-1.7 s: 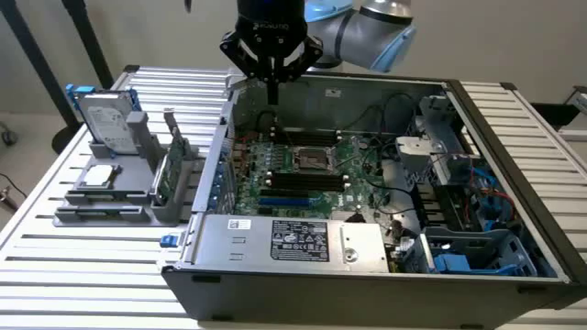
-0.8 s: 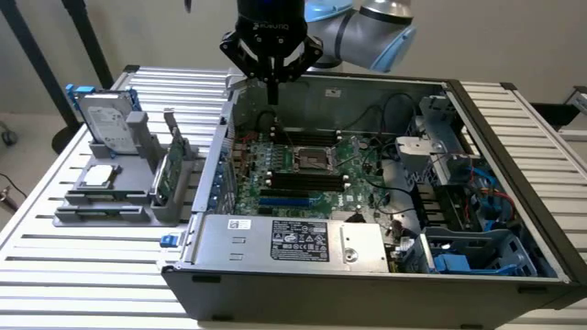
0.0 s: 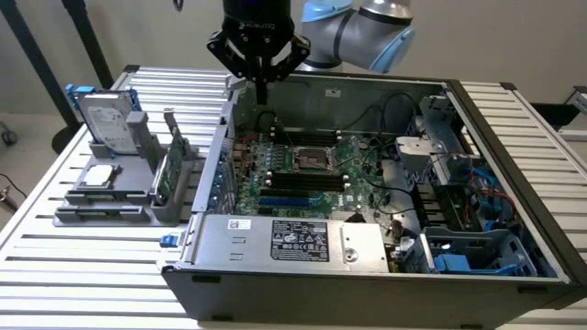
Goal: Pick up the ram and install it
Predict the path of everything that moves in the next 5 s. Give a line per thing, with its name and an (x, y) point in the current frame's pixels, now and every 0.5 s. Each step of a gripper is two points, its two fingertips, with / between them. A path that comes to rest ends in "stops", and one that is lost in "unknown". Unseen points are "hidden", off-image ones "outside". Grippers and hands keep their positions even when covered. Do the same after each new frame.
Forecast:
gripper: (262, 101)/(262, 100) (247, 100)/(246, 100) (231, 101)/(231, 101) (216, 103)/(216, 103) (201, 106)/(201, 106) (186, 109)/(186, 109) (172, 113)/(172, 113) (158, 117)/(157, 117) (144, 120)/(143, 120) (130, 123)/(130, 123) (116, 126)/(116, 126)

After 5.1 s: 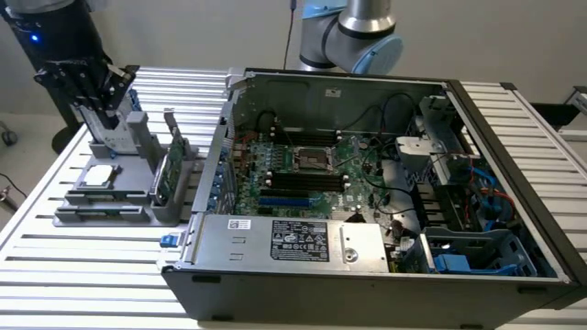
gripper: (113, 127)/(113, 127) (100, 129)/(99, 129) (86, 132)/(86, 132) (82, 136)/(81, 136) (79, 139)/(79, 139) (79, 142)/(78, 142) (79, 144)/(78, 144) stops

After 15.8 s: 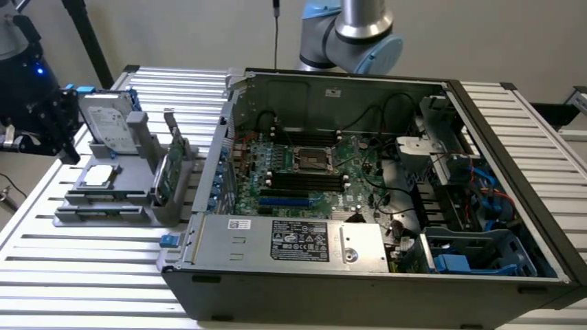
gripper: (74, 162)/(73, 163) (72, 165)/(72, 165) (73, 167)/(72, 167) (72, 171)/(72, 171) (73, 173)/(72, 174) (73, 173)/(73, 174) (73, 173)/(73, 174) (72, 174)/(72, 174) (69, 176)/(69, 176) (69, 177)/(69, 178) (75, 175)/(68, 185)

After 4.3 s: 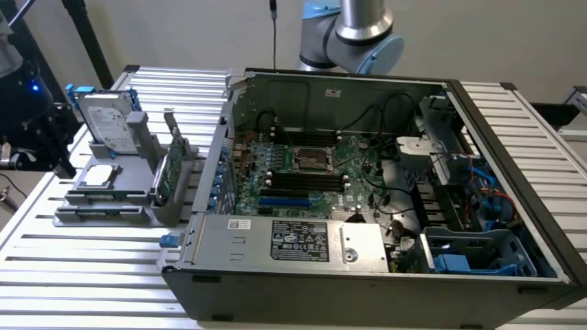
gripper: (69, 177)/(69, 177) (73, 175)/(67, 183) (78, 176)/(69, 189) (83, 180)/(75, 193) (88, 184)/(80, 197) (91, 188)/(84, 201) (93, 192)/(86, 205) (95, 196)/(88, 209) (97, 199)/(91, 212) (100, 202)/(94, 215) (102, 205)/(96, 218)

